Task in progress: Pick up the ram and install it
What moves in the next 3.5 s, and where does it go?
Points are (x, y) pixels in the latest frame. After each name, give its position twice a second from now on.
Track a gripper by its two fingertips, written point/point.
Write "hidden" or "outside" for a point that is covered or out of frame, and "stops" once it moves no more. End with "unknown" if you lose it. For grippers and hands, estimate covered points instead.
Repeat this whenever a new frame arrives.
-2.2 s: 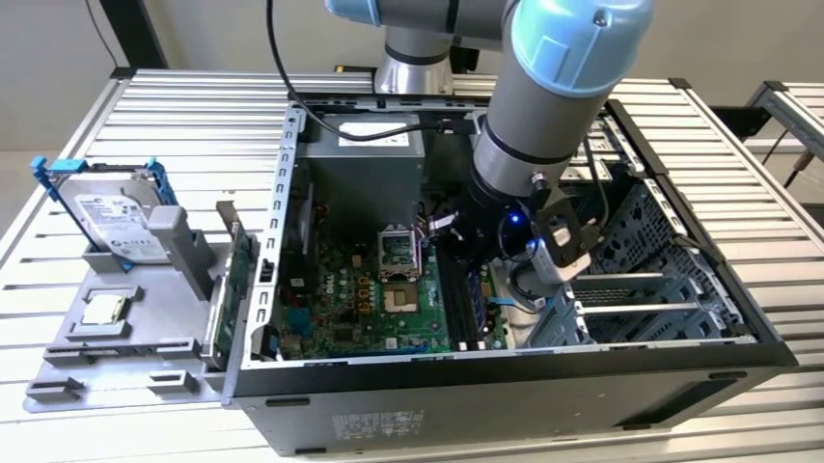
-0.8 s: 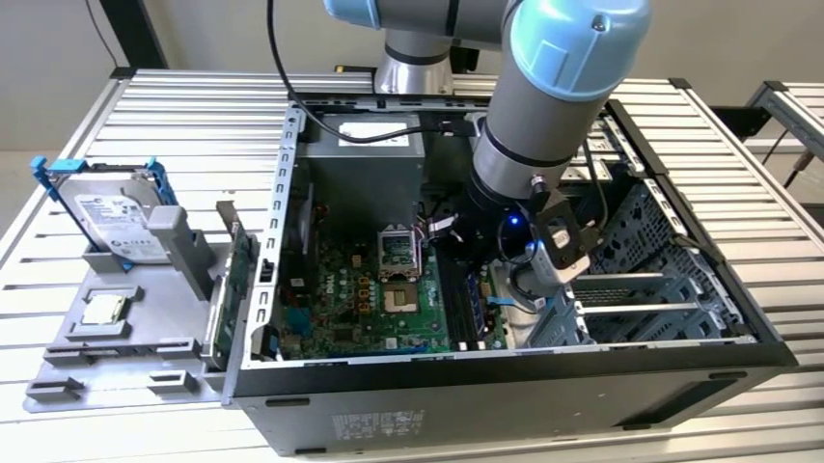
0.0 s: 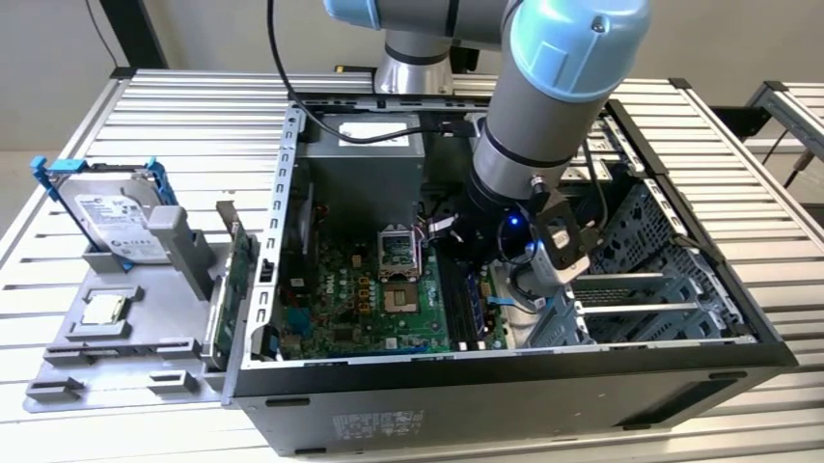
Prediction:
gripper: (470, 272)/(470, 272) (469, 273)/(469, 273) (469, 273)/(469, 273) (469, 273)/(469, 273) (469, 273)/(469, 273) (473, 272)/(466, 273) (507, 264)/(438, 266) (511, 253)/(440, 255)

